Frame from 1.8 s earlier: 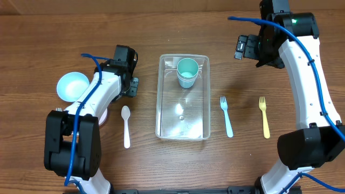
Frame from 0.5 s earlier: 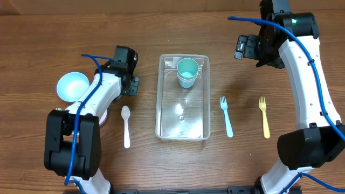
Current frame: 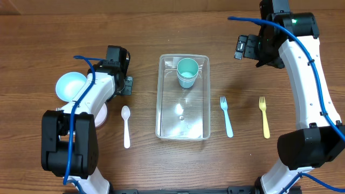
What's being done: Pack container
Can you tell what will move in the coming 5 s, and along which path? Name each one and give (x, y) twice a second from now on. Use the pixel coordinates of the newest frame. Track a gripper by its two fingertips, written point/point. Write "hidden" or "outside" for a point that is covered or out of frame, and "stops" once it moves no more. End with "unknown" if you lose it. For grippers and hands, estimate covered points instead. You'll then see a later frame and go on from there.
green bowl: (108, 86) (108, 87) (115, 73) (121, 63) hidden (182, 99) (185, 102) stops
robot's left gripper: (118, 87)/(120, 87) (118, 89)/(120, 89) (117, 79)/(117, 79) (148, 68)/(148, 68) (185, 88)/(185, 88) (187, 99)/(188, 100) (189, 98)/(191, 99) (132, 83)/(144, 82) (102, 109)/(109, 105) (95, 118)/(102, 112) (96, 113)/(103, 107)

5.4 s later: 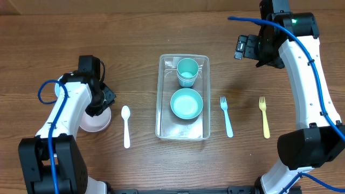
pale pink bowl: (95, 116) (95, 116) (95, 116) (93, 112) (123, 81) hidden hidden hidden hidden hidden hidden
robot's left gripper: (102, 109)/(107, 104) (101, 102)/(108, 96) (105, 105)/(107, 104) (105, 102)/(105, 102) (130, 74)/(130, 74) (187, 79)/(187, 79) (197, 91)/(197, 91) (199, 96)/(199, 96) (196, 99)/(196, 99) (196, 103)/(196, 103) (199, 107)/(199, 107)

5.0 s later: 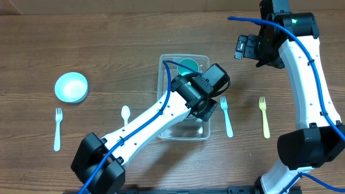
robot's left gripper: (199, 107)/(199, 107) (193, 102)/(202, 108) (192, 108)/(194, 109) (192, 113)/(201, 121) (181, 104)/(190, 114) (182, 107)/(191, 119) (189, 109)/(195, 119) (191, 113)/(191, 113) (193, 108)/(193, 108) (189, 107)/(189, 107) (183, 106)/(189, 115)

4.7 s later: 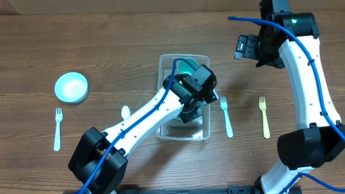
light blue bowl: (71, 87) (71, 87) (71, 87) (72, 87) (73, 88) (75, 89) hidden hidden (182, 103) stops
robot's left gripper: (187, 108)/(187, 108) (183, 107)/(188, 115) (130, 79)/(148, 82) (87, 84)/(105, 79) (82, 90)/(97, 85) (89, 90)/(94, 89) (91, 88)/(91, 88) (123, 64)/(124, 64) (188, 90)/(190, 91) (169, 85)/(182, 90) (75, 78)/(108, 67)

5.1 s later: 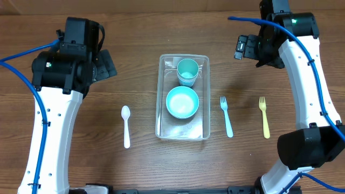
yellow plastic fork: (265, 117) (265, 117) (265, 117) (265, 117) (265, 117) (265, 117) (265, 117) (265, 117) (264, 117) (263, 116) (265, 89)
robot's right gripper: (239, 56)/(267, 62) (241, 71)/(271, 76) (239, 97)/(265, 100) (242, 97)/(265, 100) (259, 103)/(281, 109) (259, 113)/(275, 115) (260, 111)/(268, 112) (263, 111)/(265, 112) (257, 119)/(269, 121) (262, 117)/(263, 117) (264, 88)/(265, 88)

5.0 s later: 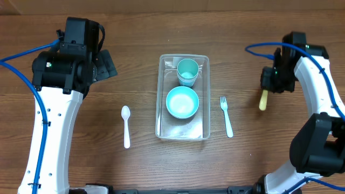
yellow plastic fork: (265, 89) (225, 86) (205, 97) (198, 110) stops
robot's right gripper: (264, 88)/(265, 88) (224, 86)/(225, 86) (205, 93)/(207, 93) (198, 92)/(211, 91) (223, 92)/(237, 93) (230, 114)/(245, 115) (223, 115)/(235, 116) (221, 115)/(234, 115) (232, 112)/(244, 114) (236, 115)/(236, 115) (226, 118)/(226, 118)

